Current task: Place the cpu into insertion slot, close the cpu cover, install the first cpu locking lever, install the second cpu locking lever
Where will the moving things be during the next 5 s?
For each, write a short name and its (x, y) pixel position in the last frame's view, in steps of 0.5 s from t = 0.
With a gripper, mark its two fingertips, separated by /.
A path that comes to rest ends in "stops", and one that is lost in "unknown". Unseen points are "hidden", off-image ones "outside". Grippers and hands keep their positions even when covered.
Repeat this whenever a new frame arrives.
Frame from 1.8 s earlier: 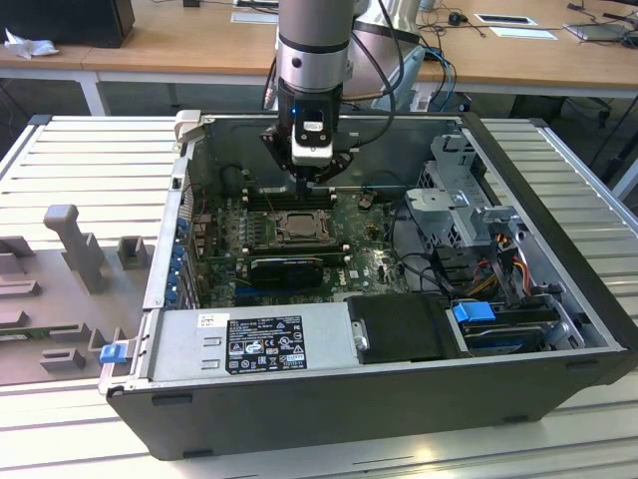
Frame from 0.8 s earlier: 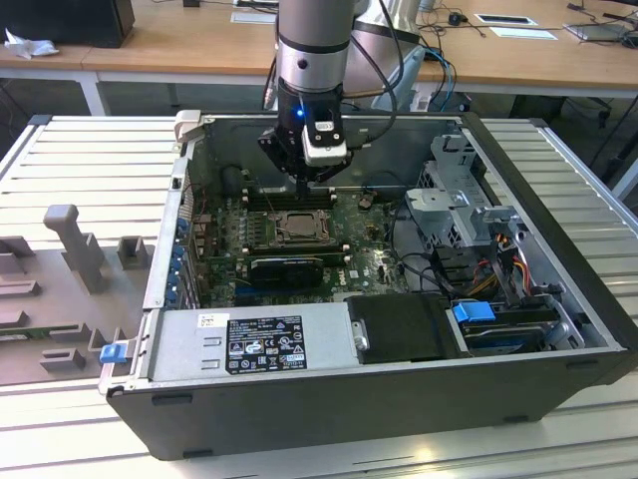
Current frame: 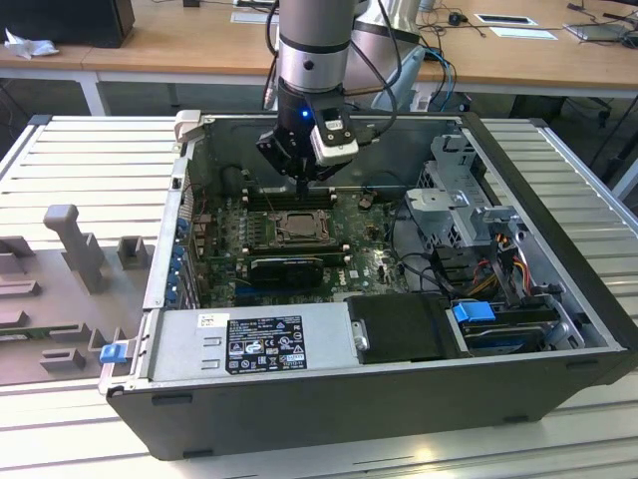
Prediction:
gripper: (304, 212)/(304, 212) (304, 212)/(304, 212) (302, 213)/(301, 213) (297, 213)/(297, 213) (297, 213)/(296, 213) (295, 214)/(294, 214) (287, 214)/(287, 214) (280, 215)/(279, 215) stops

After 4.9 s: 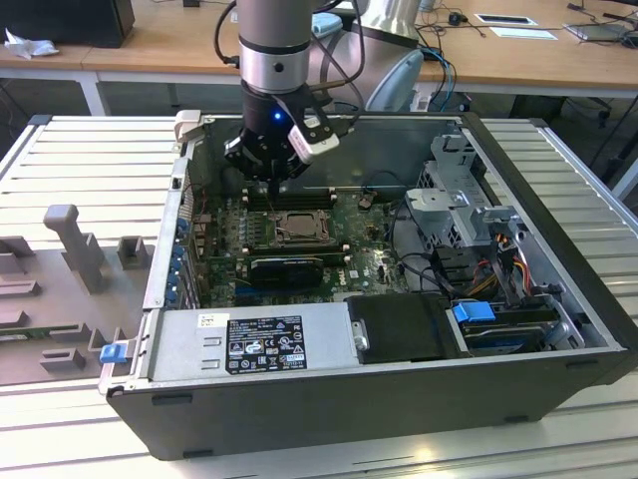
gripper: (275, 215)/(275, 215) (274, 215)/(274, 215) (274, 215)/(273, 215) (273, 215)/(272, 215) (268, 216)/(267, 216) (263, 216)/(263, 216) (262, 216)/(262, 216) (257, 217)/(257, 217) (252, 216)/(251, 216) (251, 209)/(251, 209) (254, 204)/(254, 204)

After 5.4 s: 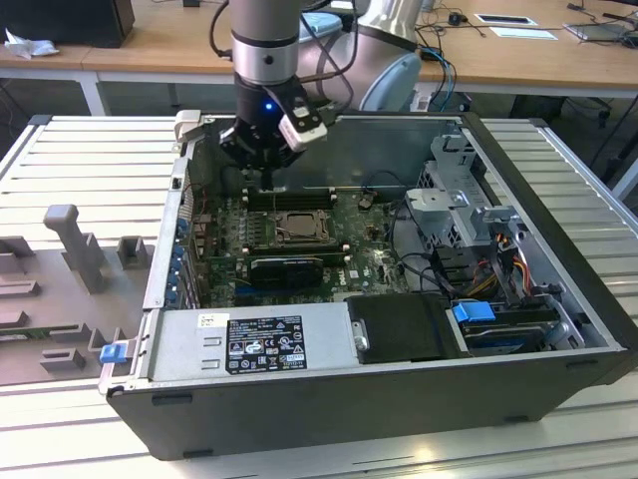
first metal CPU locking lever: (274, 195) (288, 200) (296, 203) (296, 203) (296, 203) (297, 204) (297, 206) (298, 208) stops
gripper: (266, 202)/(266, 202) (284, 201)/(283, 201) (285, 202)/(285, 202) (294, 206)/(294, 206) (297, 209)/(297, 209) (303, 211)/(303, 211) (306, 213)/(306, 213) (309, 215)/(308, 215) (311, 217)/(310, 217) stops

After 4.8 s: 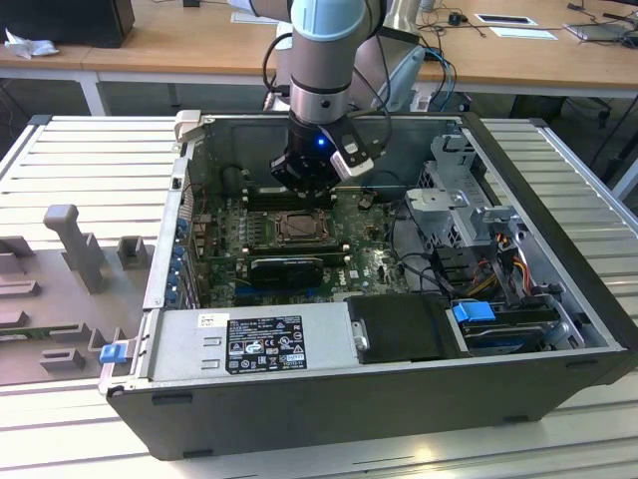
gripper: (311, 219)/(311, 220) (311, 220)/(311, 220) (311, 222)/(311, 222) (311, 213)/(311, 213) (312, 209)/(311, 209) (312, 210)/(311, 210) (312, 211)/(311, 211) (312, 208)/(312, 208) (313, 201)/(312, 201) (316, 216)/(315, 216) (318, 233)/(317, 233)

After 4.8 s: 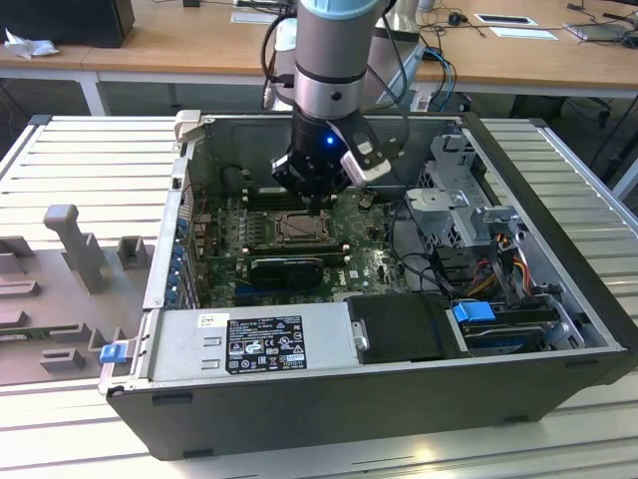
gripper: (317, 226)/(317, 226) (319, 241)/(318, 242) (313, 247)/(312, 247) (294, 253)/(294, 253) (291, 260)/(290, 260) (287, 260)/(286, 260) (283, 262)/(283, 262) (280, 263)/(280, 263) (280, 263)/(279, 263) (279, 263)/(279, 263) (279, 256)/(278, 256)

